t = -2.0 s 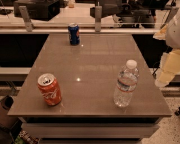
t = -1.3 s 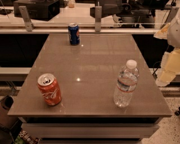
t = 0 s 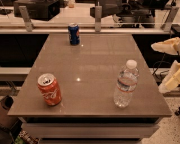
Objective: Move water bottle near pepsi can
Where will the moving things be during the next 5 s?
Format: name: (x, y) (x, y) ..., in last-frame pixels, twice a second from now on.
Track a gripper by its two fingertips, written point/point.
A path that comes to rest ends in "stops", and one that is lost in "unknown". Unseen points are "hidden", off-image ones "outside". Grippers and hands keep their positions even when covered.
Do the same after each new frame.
robot gripper: (160, 90)/(152, 46) (149, 91)/(144, 50) (143, 96)/(140, 56) (142, 101)/(141, 62) (142, 103)/(141, 63) (140, 102)/(140, 60) (137, 103)/(137, 59) (130, 101)/(130, 60) (123, 100)/(122, 62) (120, 94)/(120, 66) (117, 87)/(118, 70)

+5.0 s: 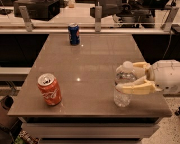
clear plastic water bottle: (125, 85) (125, 83) (126, 75) (127, 58) (128, 46) (120, 39) (114, 33) (112, 32) (108, 26) (105, 27) (101, 30)
robot gripper: (117, 87)/(118, 70) (117, 85)/(118, 68) (118, 76)/(120, 60) (119, 58)/(121, 46) (118, 44)/(121, 33) (111, 36)/(114, 27) (105, 30)/(110, 22) (103, 28)/(108, 20) (100, 22)/(105, 15) (96, 23)/(101, 16) (93, 26)/(98, 19)

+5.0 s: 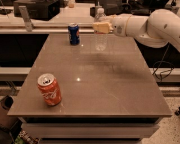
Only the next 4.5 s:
clear plastic water bottle: (101, 30) (96, 31) (93, 30) (92, 31) (90, 32) (88, 32) (87, 33) (86, 33) (88, 32) hidden
robot gripper: (93, 26)/(98, 19) (89, 26)/(94, 20) (86, 26)/(91, 20) (85, 26)/(90, 21) (83, 27)/(89, 21) (81, 27)/(87, 22) (80, 28)/(86, 22) (80, 28)/(85, 22) (80, 29)/(87, 22) (74, 35)/(95, 18)

